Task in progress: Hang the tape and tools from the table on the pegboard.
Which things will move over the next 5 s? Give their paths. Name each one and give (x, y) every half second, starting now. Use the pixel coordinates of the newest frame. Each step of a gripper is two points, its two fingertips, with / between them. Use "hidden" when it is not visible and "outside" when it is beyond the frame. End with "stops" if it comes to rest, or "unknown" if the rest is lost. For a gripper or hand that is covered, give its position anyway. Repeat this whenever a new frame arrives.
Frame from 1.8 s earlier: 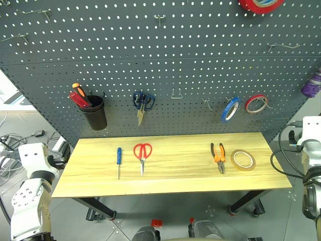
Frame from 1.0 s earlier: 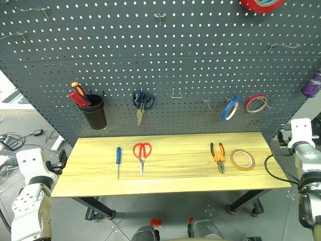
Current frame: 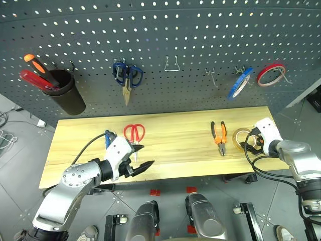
yellow tape roll: (245, 140) (246, 138) (244, 132) (232, 112) (219, 92) (211, 78) (212, 80) (210, 77) (209, 76) (207, 75) (206, 74)
orange and black pliers: (220, 138) (220, 135) (221, 134) (220, 133) (220, 133) (220, 133) (219, 133) (218, 132) (200, 117) (183, 101) (166, 62)
red-handled scissors: (134, 138) (133, 135) (133, 134) (133, 133) (133, 133) (134, 133) (132, 133) (132, 133) (131, 132) stops
blue screwdriver: (108, 145) (107, 142) (106, 141) (106, 140) (106, 140) (107, 140) (105, 140) (105, 140) (104, 140) stops
left gripper: (144, 146)/(154, 161) (158, 147)/(166, 164) (167, 147)/(174, 164) (164, 142)/(171, 160) (160, 137)/(168, 155) (157, 132)/(166, 151) (148, 145)/(155, 162) (151, 147)/(157, 165) (140, 138)/(150, 154) (129, 129)/(142, 143) (122, 115)/(138, 126)
right gripper: (240, 144)/(252, 135) (237, 142)/(247, 135) (233, 137)/(241, 131) (219, 122)/(226, 116) (205, 106)/(211, 100) (196, 92)/(202, 87) (203, 131)/(222, 117) (211, 135)/(226, 133) (195, 123)/(207, 121) (180, 111)/(188, 109) (162, 74)/(170, 72)

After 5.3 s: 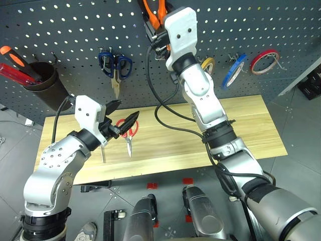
orange and black pliers: (157, 18) (157, 29) (161, 40) (164, 43) (168, 43) (172, 44) (173, 45) (169, 45) stops
red-handled scissors: (128, 133) (128, 133) (128, 133) (128, 133) (130, 132) (132, 132) (131, 131) (127, 130) (121, 107) (110, 81) (119, 82)
left gripper: (121, 101)/(139, 111) (126, 101)/(143, 112) (120, 111)/(140, 116) (111, 126)/(133, 128) (117, 133)/(137, 134) (122, 141)/(141, 141) (127, 139)/(131, 139) (124, 139)/(128, 139) (115, 121)/(120, 121) (104, 99)/(109, 100) (113, 95)/(119, 97)
right gripper: (149, 29)/(160, 27) (154, 47)/(162, 44) (155, 69)/(169, 65) (150, 106)/(168, 96) (154, 116)/(157, 121) (158, 126)/(147, 146) (162, 124)/(150, 141) (164, 115)/(150, 134) (167, 86)/(150, 111) (168, 67)/(149, 95) (161, 62)/(142, 91)

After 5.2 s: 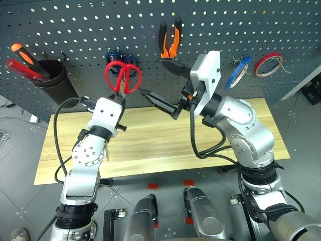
orange and black pliers: (170, 44) (170, 44) (170, 42) (169, 41) (171, 41) (172, 42) (168, 42) (164, 43) (163, 45) (164, 47) (165, 47)
red-handled scissors: (122, 82) (120, 77) (120, 75) (119, 75) (119, 75) (120, 75) (117, 76) (115, 77) (114, 78) (116, 78) (117, 78)
blue screwdriver: (105, 140) (105, 140) (103, 139) (99, 140) (81, 121) (40, 54) (40, 36) (90, 83) (123, 116) stops
left gripper: (116, 94)/(122, 95) (93, 129)/(112, 131) (91, 138)/(110, 137) (92, 139)/(103, 139) (78, 123)/(85, 124) (35, 50)/(46, 52) (9, 12)/(24, 13) (3, 20)/(18, 15) (10, 35)/(29, 30) (61, 84)/(75, 83) (103, 123)/(111, 125)
right gripper: (159, 60)/(138, 89) (159, 98)/(145, 122) (155, 110)/(142, 132) (154, 114)/(143, 137) (147, 100)/(137, 128) (140, 80)/(127, 111) (134, 70)/(119, 102) (134, 69)/(119, 101) (136, 73)/(122, 103) (145, 89)/(131, 116) (151, 103)/(139, 129)

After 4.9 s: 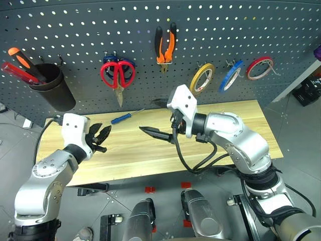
yellow tape roll: (202, 79) (203, 72) (203, 65) (201, 64) (201, 64) (202, 64) (202, 64) (205, 64) stops
orange and black pliers: (165, 48) (163, 39) (159, 30) (157, 28) (156, 28) (157, 28) (157, 28) (161, 27) stops
red-handled scissors: (118, 79) (112, 74) (105, 68) (102, 68) (101, 68) (101, 67) (102, 67) (106, 67) stops
blue screwdriver: (125, 117) (124, 112) (122, 108) (122, 117) (128, 134) (141, 143) stops
left gripper: (102, 124)/(111, 126) (106, 117)/(115, 119) (112, 110)/(122, 114) (113, 119)/(118, 123) (119, 134)/(122, 139) (131, 136)/(132, 145) (132, 130)/(140, 142) (126, 134)/(145, 139) (121, 140)/(141, 135) (124, 138)/(144, 126) (125, 139)/(143, 126)
right gripper: (151, 101)/(139, 127) (152, 110)/(140, 134) (154, 113)/(141, 136) (160, 110)/(146, 132) (165, 114)/(153, 138) (161, 124)/(153, 151) (163, 128)/(156, 155) (167, 131)/(160, 158) stops

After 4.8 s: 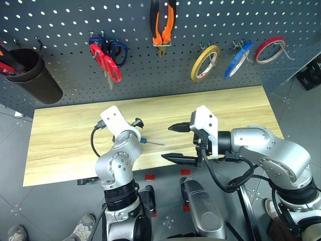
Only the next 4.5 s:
yellow tape roll: (205, 63) (206, 63) (208, 64) (207, 64) (206, 64) (210, 64) (214, 65) (215, 65) (215, 68) (208, 80)
orange and black pliers: (162, 27) (164, 27) (166, 28) (164, 28) (162, 27) (167, 27) (172, 27) (173, 27) (176, 32) (174, 49)
red-handled scissors: (106, 65) (107, 65) (110, 66) (109, 66) (106, 67) (110, 65) (114, 64) (116, 64) (120, 65) (125, 78)
blue screwdriver: (141, 141) (141, 141) (143, 141) (131, 140) (115, 139) (69, 85) (23, 32) (14, 39) hidden (51, 78)
left gripper: (122, 137)/(141, 123) (129, 142)/(145, 130) (137, 142)/(146, 135) (128, 141)/(133, 139) (113, 140)/(118, 140) (68, 84)/(74, 84) (22, 29)/(30, 27) (0, 34)/(11, 22) (0, 23)/(31, 15) (75, 100)/(105, 98)
right gripper: (168, 129)/(161, 155) (164, 135)/(158, 162) (166, 131)/(158, 156) (165, 123)/(157, 148) (165, 115)/(155, 140) (158, 103)/(148, 130) (151, 90)/(141, 120) (151, 88)/(141, 117) (153, 91)/(144, 119) (182, 95)/(166, 114)

